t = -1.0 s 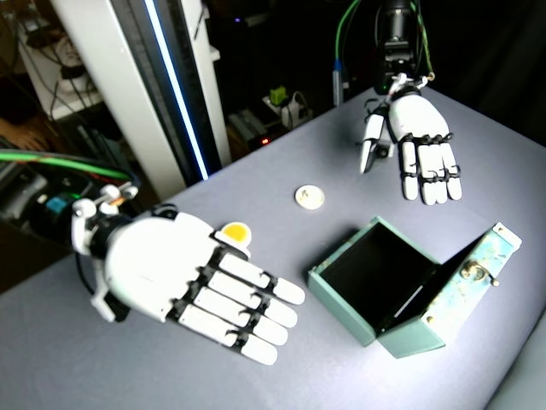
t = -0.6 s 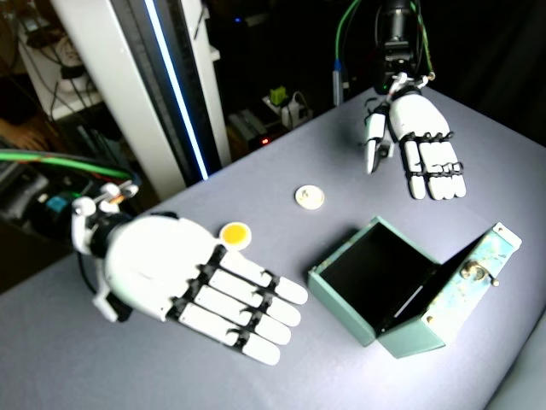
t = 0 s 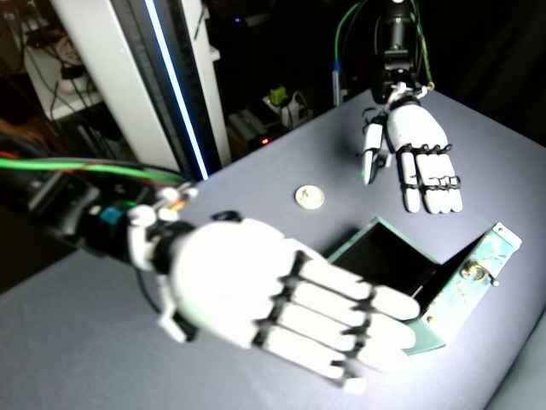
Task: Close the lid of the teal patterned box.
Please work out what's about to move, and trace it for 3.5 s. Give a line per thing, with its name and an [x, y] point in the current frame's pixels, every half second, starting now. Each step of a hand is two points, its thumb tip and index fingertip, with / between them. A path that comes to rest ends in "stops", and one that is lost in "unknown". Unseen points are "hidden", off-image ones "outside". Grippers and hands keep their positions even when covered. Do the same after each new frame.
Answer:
teal patterned box lid: [451, 292] [451, 292] [451, 292] [434, 271] [412, 264] [400, 263] [388, 265] [388, 265]
left robot hand: [327, 266]/[415, 310] [386, 278]/[508, 356] [401, 272]/[499, 342] [397, 258]/[459, 304] [360, 242]/[416, 290] [325, 234]/[383, 283] [294, 227]/[355, 277] [250, 201]/[303, 249]
right robot hand: [366, 182]/[413, 210] [350, 193]/[391, 229] [346, 197]/[386, 234] [350, 197]/[389, 233] [350, 189]/[391, 221] [342, 174]/[380, 205] [340, 154]/[380, 184] [364, 143]/[416, 149]

